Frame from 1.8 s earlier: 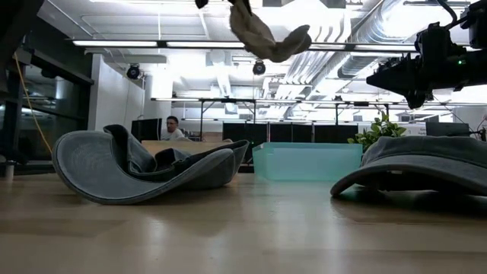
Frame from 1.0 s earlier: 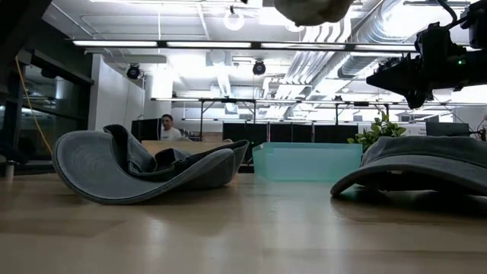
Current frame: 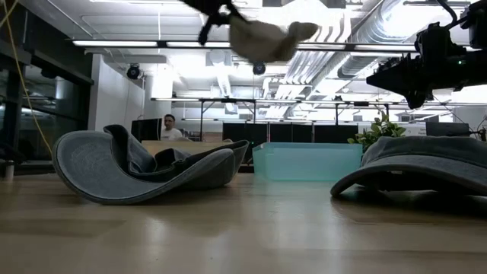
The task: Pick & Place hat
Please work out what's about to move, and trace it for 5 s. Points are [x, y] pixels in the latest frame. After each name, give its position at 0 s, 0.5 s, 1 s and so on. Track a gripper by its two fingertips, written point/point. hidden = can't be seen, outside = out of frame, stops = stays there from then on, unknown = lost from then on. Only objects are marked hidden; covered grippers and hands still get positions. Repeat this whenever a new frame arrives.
beige cap: [269, 40] [248, 53] [227, 66] [206, 79] [202, 87] [194, 110] [198, 122] [201, 134] [200, 140] [199, 143] [198, 144]
robot's left gripper: [249, 22]/[249, 22] [209, 43]/[209, 43] [183, 52]/[183, 52] [183, 64]/[183, 64] [175, 78]/[175, 78] [167, 94]/[167, 94] [175, 104]/[175, 104] [178, 114]/[178, 114] [178, 124]/[178, 124] [177, 127]/[179, 125] [174, 129]/[181, 123]

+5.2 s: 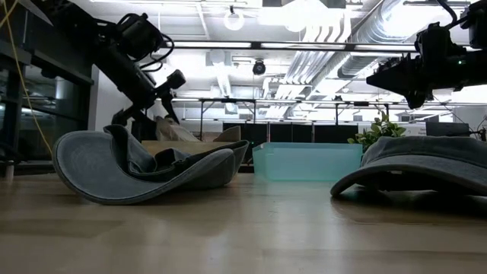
robot's left gripper: [173, 128]/[182, 121] [163, 116]/[174, 109] [162, 90]/[173, 82] [165, 74]/[176, 62] [131, 87]/[148, 73] [116, 113]/[140, 102] [99, 121]/[131, 108] [86, 144]/[137, 127] [107, 161]/[156, 142] [114, 160]/[141, 151] [124, 156]/[125, 156]

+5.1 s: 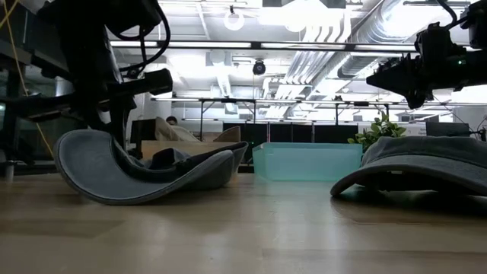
gray denim cap: [148, 167] [137, 138] [126, 99] [121, 75] [127, 69] [139, 65] [151, 60] [152, 61] [150, 63] [148, 65] [152, 65]
robot's left gripper: [124, 156]/[124, 156] [153, 113]/[153, 113] [155, 64]/[155, 64] [156, 40]/[156, 40] [156, 34]/[156, 34] [163, 21]/[163, 21] [178, 23]/[178, 23] [178, 24]/[178, 24] [177, 25]/[177, 25] [173, 30]/[173, 30] [173, 30]/[173, 30]
robot's right gripper: [367, 79]/[367, 79] [367, 79]/[367, 79] [367, 79]/[367, 79] [367, 79]/[367, 79] [367, 77]/[367, 77] [373, 69]/[373, 70] [364, 50]/[364, 50] [322, 46]/[320, 52] [278, 37]/[275, 72] [245, 26]/[242, 70] [232, 25]/[226, 72]

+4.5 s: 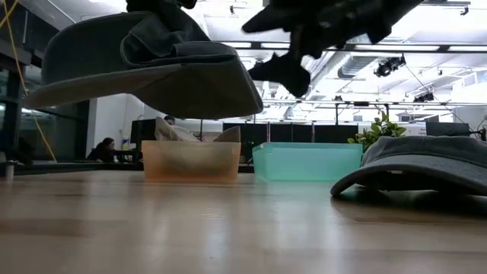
gray denim cap: [148, 65] [152, 65] [159, 64] [178, 58] [198, 52] [193, 56] [190, 61] [189, 68] [188, 75] [193, 78] [221, 49]
robot's left gripper: [173, 30]/[173, 30] [173, 30]/[173, 30] [178, 32]/[178, 32] [199, 12]/[199, 12] [207, 15]/[207, 15] [205, 15]/[205, 15] [200, 17]/[200, 17] [201, 18]/[201, 18] [199, 29]/[208, 2] [186, 15]/outside [172, 2]/outside
robot's right gripper: [245, 26]/[242, 70] [232, 25]/[226, 72] [216, 14]/[210, 66] [215, 14]/[208, 66] outside/[197, 45] [206, 37]/[205, 52] [204, 51]/[204, 52] [203, 53]/[203, 54] [203, 53]/[203, 54] [202, 59]/[202, 60] [222, 26]/[222, 26]

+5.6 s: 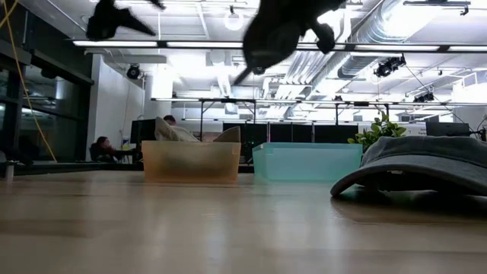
gray denim cap: [270, 38] [276, 57] [282, 77] [282, 94] [280, 111] [278, 125] [281, 127] [282, 130] [289, 127] [304, 129] [317, 142]
robot's left gripper: [156, 30]/[163, 9] [140, 37]/[144, 15] stops
robot's right gripper: [270, 31]/[270, 31] [286, 61]/[287, 61] [302, 66]/[303, 67] [291, 77]/[291, 77] [288, 98]/[288, 98] [285, 110]/[285, 110] [283, 106]/[287, 114] [277, 102]/[284, 118] [277, 96]/[284, 113] [292, 100]/[303, 116] [304, 125]/[320, 140]

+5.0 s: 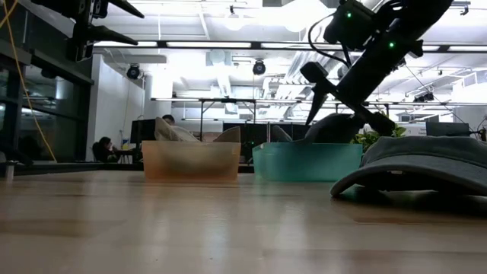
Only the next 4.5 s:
gray denim cap: [317, 142] [317, 143] [317, 149] [317, 151] [317, 151] [317, 151] [317, 151] [317, 152] [315, 154] [306, 156]
robot's right gripper: [304, 125]/[320, 140] [303, 127]/[319, 141] [323, 123]/[341, 135] [341, 114]/[357, 126] [326, 98]/[328, 100] [304, 100]/[304, 100] [303, 143]/[303, 143] [292, 160]/[292, 160] [288, 172]/[288, 172] [276, 172]/[276, 172]

